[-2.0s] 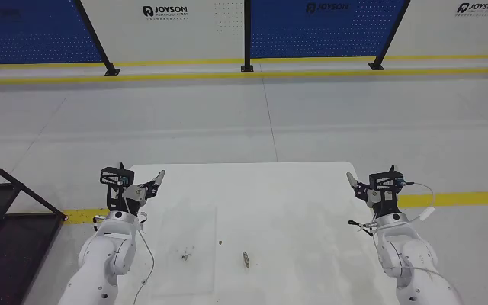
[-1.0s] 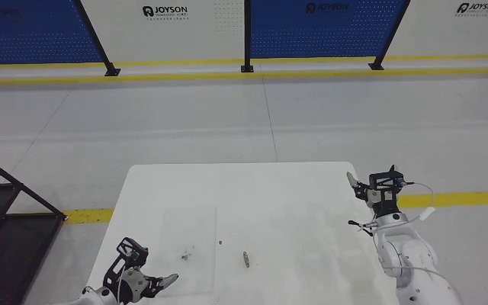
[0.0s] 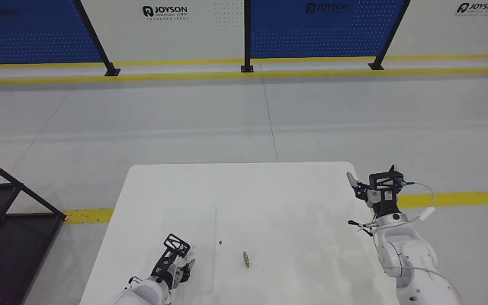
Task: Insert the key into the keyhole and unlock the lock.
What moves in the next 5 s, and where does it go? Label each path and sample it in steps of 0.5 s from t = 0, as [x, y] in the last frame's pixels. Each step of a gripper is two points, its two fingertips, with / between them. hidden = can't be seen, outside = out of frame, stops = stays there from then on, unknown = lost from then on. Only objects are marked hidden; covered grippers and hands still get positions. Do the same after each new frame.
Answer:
small silver key: [185, 257] hidden hidden hidden [178, 233] [175, 233] [175, 233] [175, 233] [175, 233] [175, 230] [184, 223]
robot's left gripper: [176, 249]/[198, 264] [182, 250]/[194, 258] [186, 250]/[190, 253] [183, 247]/[183, 247] [181, 231]/[181, 231] [174, 227]/[174, 227] [174, 227]/[174, 227] [174, 227]/[174, 227] [174, 227]/[174, 227] [174, 227]/[174, 227] [185, 214]/[185, 214]
robot's right gripper: [344, 174]/[392, 167] [344, 174]/[392, 167] [344, 174]/[392, 167] [344, 174]/[392, 167] [344, 174]/[392, 167] [282, 228]/[323, 199] [228, 302]/[259, 256] [233, 277]/[262, 248] [239, 264]/[251, 253] [244, 251]/[244, 250] [246, 223]/[246, 222]

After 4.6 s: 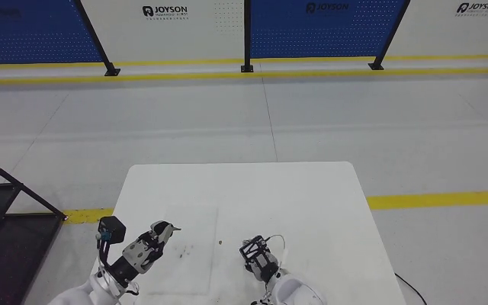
small silver key: [175, 229] [186, 222] [197, 215] [200, 218] [205, 222] [209, 223] [213, 220] [215, 221] stops
brass padlock: hidden hidden [249, 221] [246, 221] [238, 220] [233, 218] stops
robot's left gripper: [174, 224]/[174, 224] [188, 213]/[188, 213] [192, 209]/[192, 209] [192, 206]/[192, 206] [200, 221]/[200, 221] [200, 216]/[200, 216] [206, 215]/[205, 215] [209, 215]/[209, 215] [209, 216]/[209, 216] [211, 217]/[211, 218] [207, 216]/[204, 220]
robot's right gripper: [244, 245]/[245, 245] [245, 222]/[245, 221] [246, 218]/[246, 217] [244, 218]/[245, 217] [236, 213]/[236, 213] [231, 215]/[231, 215] [231, 215]/[231, 215] [231, 215]/[231, 215] [226, 217]/[226, 217] [224, 219]/[224, 219] [229, 218]/[229, 217]

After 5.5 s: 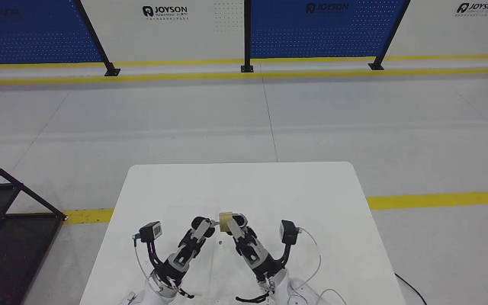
small silver key: [217, 223] [218, 224] [220, 227] [223, 228] [224, 229] [224, 230] [224, 230] [224, 231] [224, 231] [223, 231] [210, 245]
brass padlock: [231, 222] [230, 223] [229, 223] [230, 224] [232, 225] [233, 224] [233, 225] [233, 225] [234, 224] [234, 226] [219, 238]
robot's left gripper: [209, 218]/[208, 220] [211, 219]/[211, 219] [213, 224]/[213, 224] [217, 224]/[217, 225] [217, 224]/[219, 229] [216, 226]/[218, 233] [221, 230]/[221, 230] [222, 230]/[222, 230] [224, 232]/[224, 232] [217, 226]/[225, 235] [181, 233]/[182, 261]
robot's right gripper: [228, 218]/[228, 218] [227, 219]/[227, 219] [226, 220]/[226, 220] [226, 223]/[226, 222] [229, 222]/[229, 222] [231, 222]/[231, 221] [229, 223]/[229, 223] [230, 224]/[230, 224] [229, 225]/[229, 225] [234, 221]/[234, 221] [210, 241]/[210, 241]

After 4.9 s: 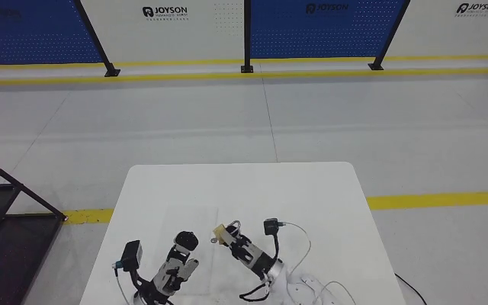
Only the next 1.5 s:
small silver key: [216, 239] [187, 272] hidden hidden
brass padlock: [226, 233] [191, 262] [199, 263] [204, 261]
robot's left gripper: [192, 232]/[195, 264] [151, 233]/[145, 250] stops
robot's right gripper: [220, 231]/[221, 231] [187, 264]/[187, 263] [177, 275]/[203, 261] [183, 269]/[217, 246]

